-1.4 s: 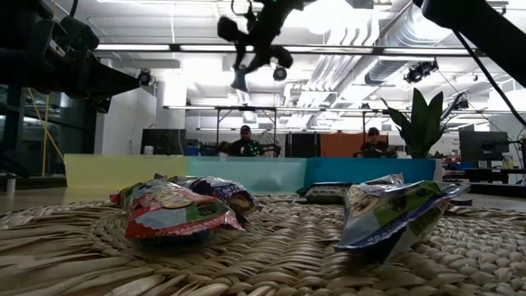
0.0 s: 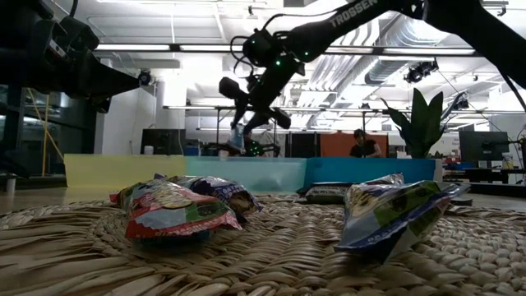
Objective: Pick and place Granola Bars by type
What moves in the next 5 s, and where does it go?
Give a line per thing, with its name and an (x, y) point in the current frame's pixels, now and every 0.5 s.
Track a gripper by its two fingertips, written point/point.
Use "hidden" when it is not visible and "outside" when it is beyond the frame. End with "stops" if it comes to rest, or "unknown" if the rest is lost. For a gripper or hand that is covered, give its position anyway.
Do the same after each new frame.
light blue granola bar: (237, 140) (247, 152) (258, 164) (268, 177) hidden hidden hidden hidden hidden hidden hidden
robot's right gripper: (232, 128)/(240, 132) (262, 149)/(270, 151) (261, 150)/(270, 152) (260, 151)/(271, 154) (234, 134)/(246, 140) (196, 45)/(203, 62) outside outside outside outside outside

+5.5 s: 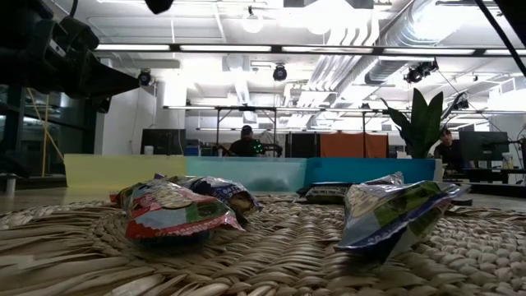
red Chewy granola bar: (174, 211) (174, 211) (174, 211) (130, 236) (119, 242) (119, 242) (119, 242) (119, 242) (127, 242) (79, 236) (67, 235)
oatmeal raisin granola bar: (212, 197) (212, 197) (212, 197) (236, 199) (242, 200) (242, 200) (242, 200) (242, 200) (244, 200) (204, 200) (185, 200)
blue and green Chewy granola bar: (396, 217) (396, 217) (396, 217) (396, 217) (396, 217) (396, 217) (396, 217) (396, 217) (396, 217) (325, 218) (303, 218)
black granola bar: (381, 195) (381, 195) (381, 195) (381, 195) (381, 195) (381, 195) (381, 195) (381, 195) (381, 195) (355, 196) (340, 197)
purple granola bar: (174, 186) (174, 186) (174, 186) (174, 186) (174, 186) (174, 186) (174, 186) (174, 186) (171, 186) (138, 187) (122, 187)
woven placemat: (279, 245) (279, 245) (279, 245) (279, 245) (279, 245) (279, 245) (279, 245) (279, 245) (279, 245) (260, 245) (252, 245)
robot's right gripper: outside outside (50, 124)/(96, 143) (104, 185)/(158, 204) (122, 141)/(170, 164) (195, 50)/(249, 98) (20, 93)/(164, 165) (68, 122)/(189, 176) (100, 214)/(223, 234) (27, 224)/(164, 249) (35, 247)/(147, 265)

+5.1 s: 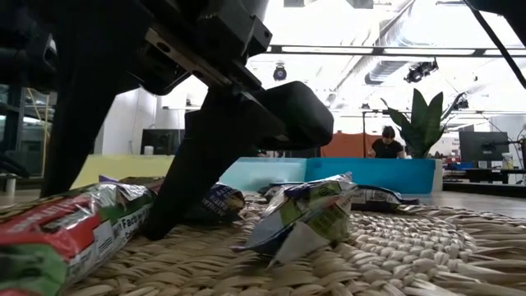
red Chewy granola bar: (66, 235) (70, 238) (67, 240) (67, 240) (67, 240) (67, 240) (66, 241) (61, 242) (49, 242) (30, 214) (36, 70)
oatmeal raisin granola bar: (182, 200) (181, 200) (181, 200) (181, 200) (181, 200) (181, 200) (181, 200) (171, 200) (140, 200) (103, 199) (103, 199)
blue and green Chewy granola bar: (302, 218) (302, 218) (302, 218) (302, 218) (302, 218) (302, 218) (302, 218) (294, 218) (273, 217) (252, 216) (252, 216)
black granola bar: (338, 197) (338, 197) (338, 197) (338, 197) (338, 197) (338, 197) (338, 197) (327, 196) (298, 195) (268, 194) (268, 194)
purple granola bar: (120, 187) (120, 187) (120, 187) (120, 187) (120, 187) (120, 187) (120, 187) (108, 187) (78, 187) hidden (12, 186)
woven placemat: (251, 245) (251, 245) (251, 245) (251, 245) (251, 245) (251, 245) (251, 245) (248, 245) (240, 245) (232, 245) (232, 245)
robot's right gripper: (41, 244)/(147, 261) (61, 180)/(133, 205) (67, 78)/(120, 110) (4, 55)/(121, 127) (20, 84)/(140, 148) (28, 96)/(149, 155) outside/(131, 209) outside/(114, 253) (2, 238)/(87, 253) outside (22, 83)/(23, 83)

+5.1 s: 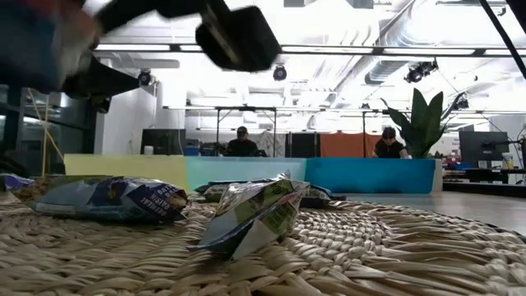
red Chewy granola bar: (37, 41) hidden hidden (200, 19) (224, 54) (255, 107) (275, 153) (275, 153) hidden hidden hidden
robot's right gripper: (39, 45)/(40, 45) outside outside (189, 13)/(189, 13) (221, 50)/(221, 50) (254, 114)/(254, 114) (270, 159)/(270, 159) (268, 159)/(269, 160) (259, 153)/(265, 156) (221, 63)/(226, 71) outside/(258, 3)

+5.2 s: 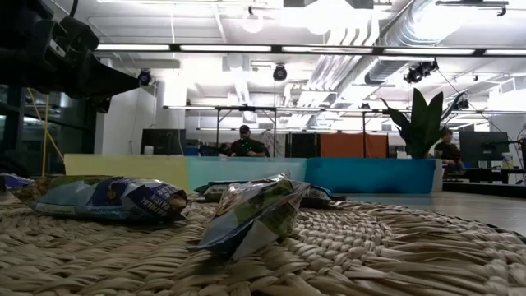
robot's right gripper: outside outside outside outside outside (262, 5)/(265, 30) (267, 63)/(272, 90) (256, 124)/(263, 139) (281, 160)/(284, 167) (285, 161)/(292, 169) (304, 188)/(311, 190)

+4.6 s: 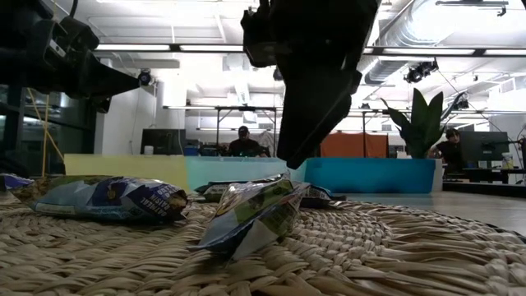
oatmeal raisin granola bar: (103, 199) (100, 199) (98, 199) (95, 199) (90, 199) stops
blue and green Chewy granola bar: (252, 216) (248, 216) (244, 216) (239, 217) (234, 217) stops
black granola bar: (268, 194) (267, 194) (266, 194) (265, 193) (252, 179) hidden hidden hidden hidden hidden (167, 99)
robot's right gripper: (283, 162)/(291, 168) (312, 197)/(318, 199) (307, 206)/(313, 207) (306, 206)/(310, 206) (295, 197)/(298, 198) (239, 135)/(244, 140) outside/(168, 8) outside (177, 1)/(181, 8) (156, 69)/(160, 74) (168, 108)/(173, 112)

